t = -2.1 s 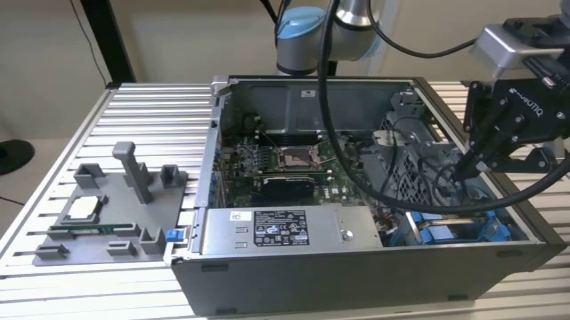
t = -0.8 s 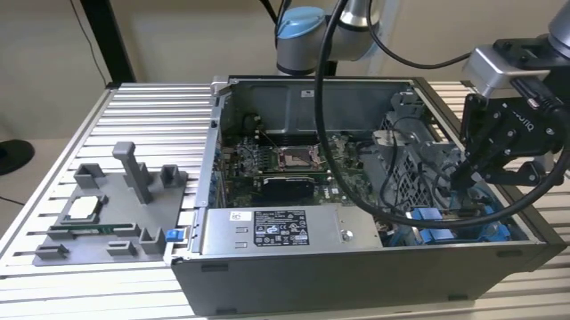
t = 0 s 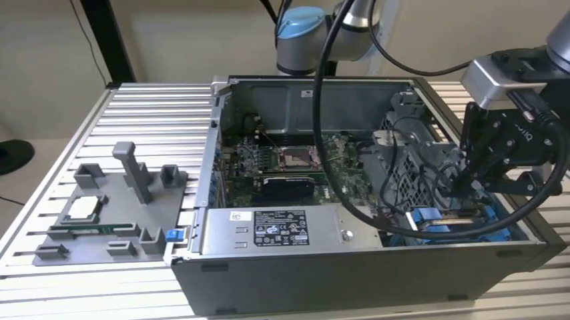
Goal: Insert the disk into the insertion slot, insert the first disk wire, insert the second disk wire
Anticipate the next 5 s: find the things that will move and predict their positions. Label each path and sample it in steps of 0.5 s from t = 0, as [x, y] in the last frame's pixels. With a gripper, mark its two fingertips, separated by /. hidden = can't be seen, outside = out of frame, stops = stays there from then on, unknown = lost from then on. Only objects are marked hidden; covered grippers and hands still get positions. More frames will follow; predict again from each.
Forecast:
gripper: [462, 189]/[462, 189] [463, 193]/[463, 193] [463, 196]/[463, 196] [464, 197]/[464, 197] [466, 196]/[466, 196] [466, 196]/[466, 196] [465, 196]/[465, 196] [464, 199]/[464, 199] stops

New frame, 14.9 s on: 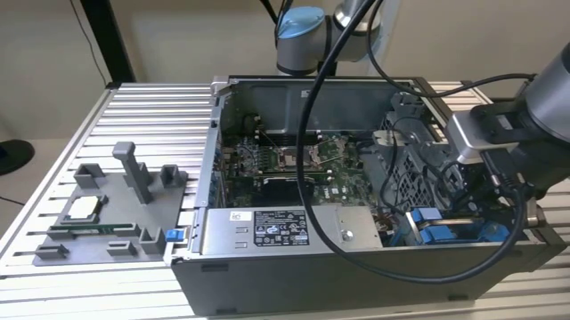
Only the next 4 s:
gripper: [462, 206]/[462, 206] [462, 206]/[462, 206] [462, 206]/[462, 206] [461, 205]/[461, 205] [461, 205]/[461, 205] [460, 207]/[460, 207] [457, 194]/[467, 218] [452, 175]/[479, 235] [455, 170]/[482, 230]

